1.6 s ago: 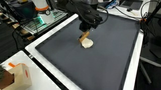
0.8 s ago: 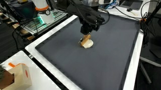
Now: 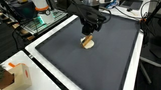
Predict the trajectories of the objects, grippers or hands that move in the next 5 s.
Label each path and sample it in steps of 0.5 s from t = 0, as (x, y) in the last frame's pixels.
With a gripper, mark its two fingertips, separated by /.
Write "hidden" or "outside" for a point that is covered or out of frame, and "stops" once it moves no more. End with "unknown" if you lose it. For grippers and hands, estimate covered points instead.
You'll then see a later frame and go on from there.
wooden dough roller: (87, 40) (88, 40) (88, 41) (88, 41) (88, 41) (89, 41) (89, 41) (91, 42) (91, 41) (92, 39) (92, 33)
gripper: (92, 33)/(86, 31) (94, 35)/(88, 33) (95, 35)/(89, 33) (96, 36)/(90, 34) (96, 36)/(90, 34) (94, 35)/(88, 33) (96, 35)/(90, 33) (97, 35)/(91, 33) (97, 35)/(91, 34) (99, 32)/(92, 31) (98, 25)/(92, 23)

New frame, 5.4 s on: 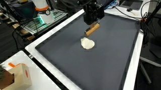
wooden dough roller: (92, 28) (95, 26) (97, 24) (98, 24) (99, 24) (100, 26) (101, 27) (101, 28) (100, 29) (98, 29) (96, 30)
gripper: (97, 23)/(92, 20) (99, 22)/(94, 18) (97, 24)/(95, 19) (96, 27)/(95, 21) (95, 30)/(96, 24) (96, 32)/(97, 26) (96, 34)/(97, 28) (96, 35)/(97, 29) (95, 35)/(96, 29) (94, 35)/(95, 28) (93, 33)/(94, 27)

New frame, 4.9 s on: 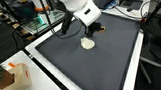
wooden dough roller: (97, 29) (94, 33) (88, 38) (85, 42) (83, 47) (79, 51) (73, 53) (68, 54) (73, 54) (79, 52) (81, 51)
gripper: (93, 33)/(94, 27) (91, 33)/(93, 28) (86, 35)/(88, 30) (82, 36)/(86, 33) (79, 37)/(85, 36) (78, 39)/(83, 40) (71, 41)/(78, 43) (67, 41)/(73, 44) (72, 41)/(78, 44) (79, 39)/(84, 42) (82, 39)/(86, 41)

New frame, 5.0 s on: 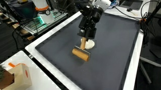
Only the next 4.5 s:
wooden dough roller: (81, 51) (84, 51) (85, 51) (85, 51) (86, 50) (88, 48) (91, 46) (94, 42) (93, 35) (93, 29)
gripper: (82, 39)/(86, 41) (85, 39)/(88, 41) (86, 39)/(90, 41) (87, 40)/(90, 41) (88, 40)/(90, 41) (90, 38)/(92, 39) (93, 37)/(94, 36) (97, 34)/(96, 32) (97, 28)/(95, 26) (97, 21)/(93, 19)

